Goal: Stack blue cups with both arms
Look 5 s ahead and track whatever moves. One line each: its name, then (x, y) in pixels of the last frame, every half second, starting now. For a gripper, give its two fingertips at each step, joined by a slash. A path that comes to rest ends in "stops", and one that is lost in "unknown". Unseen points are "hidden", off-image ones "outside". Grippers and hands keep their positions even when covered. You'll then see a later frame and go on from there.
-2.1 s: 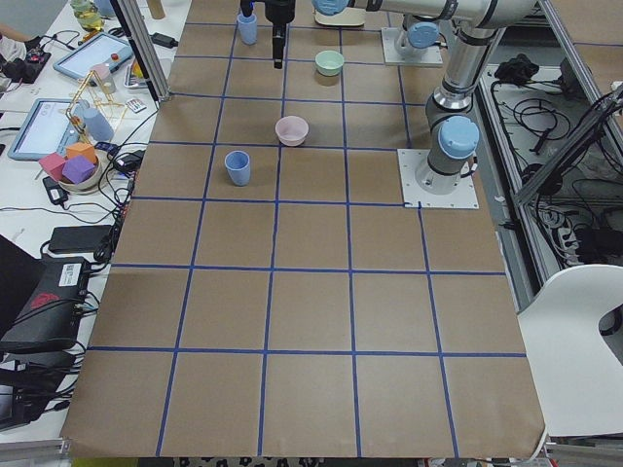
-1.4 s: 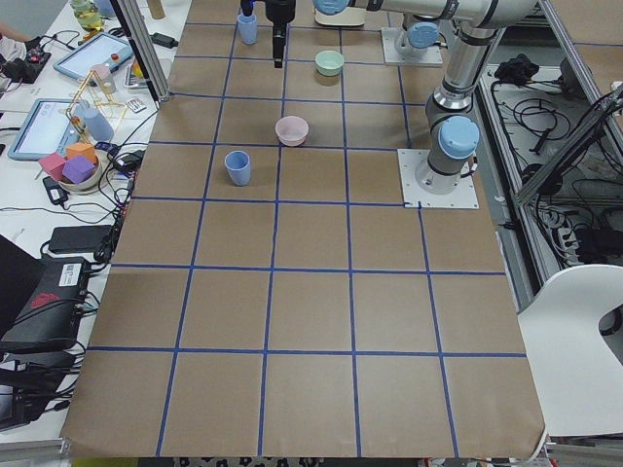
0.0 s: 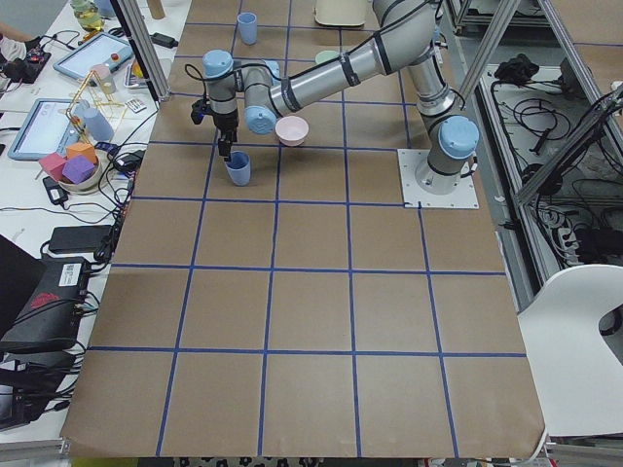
blue cup: (237, 168) (237, 159) (237, 149) (240, 133) (258, 88) stops
blue cup: (247, 28) (247, 28) (247, 28) (247, 28) hidden hidden (247, 28) (250, 23) (253, 17) (257, 15) (260, 26)
right gripper: (227, 161)/(226, 157) (230, 152)/(229, 148) (233, 143)/(233, 139) (239, 127)/(239, 123) (258, 83)/(258, 78) (260, 80)/(260, 75) (262, 73)/(262, 69) (274, 73)/(274, 69) (287, 75)/(287, 71) (297, 76)/(297, 72) (294, 75)/(294, 71)

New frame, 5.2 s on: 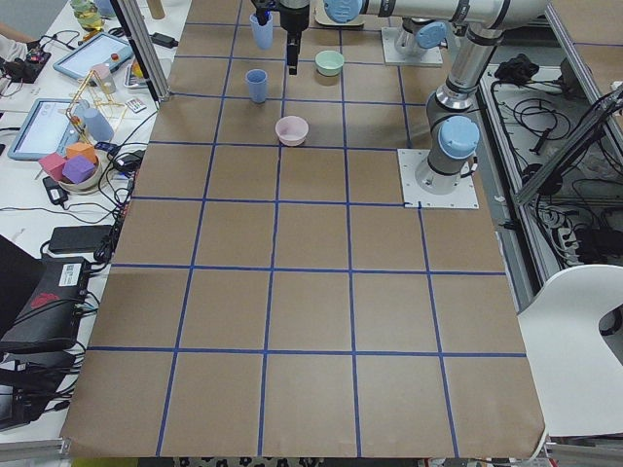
blue cup: (262, 31) (265, 42) (264, 51) (258, 55) (253, 56) (254, 59) (254, 63) (255, 68) (255, 73) stops
left gripper: (264, 22)/(264, 18) (268, 33)/(267, 29) (267, 42)/(267, 38) (261, 46)/(261, 42) (256, 47)/(256, 43) (257, 50)/(257, 46) (256, 48)/(256, 44) (253, 38)/(253, 34) (250, 28)/(250, 24) outside outside

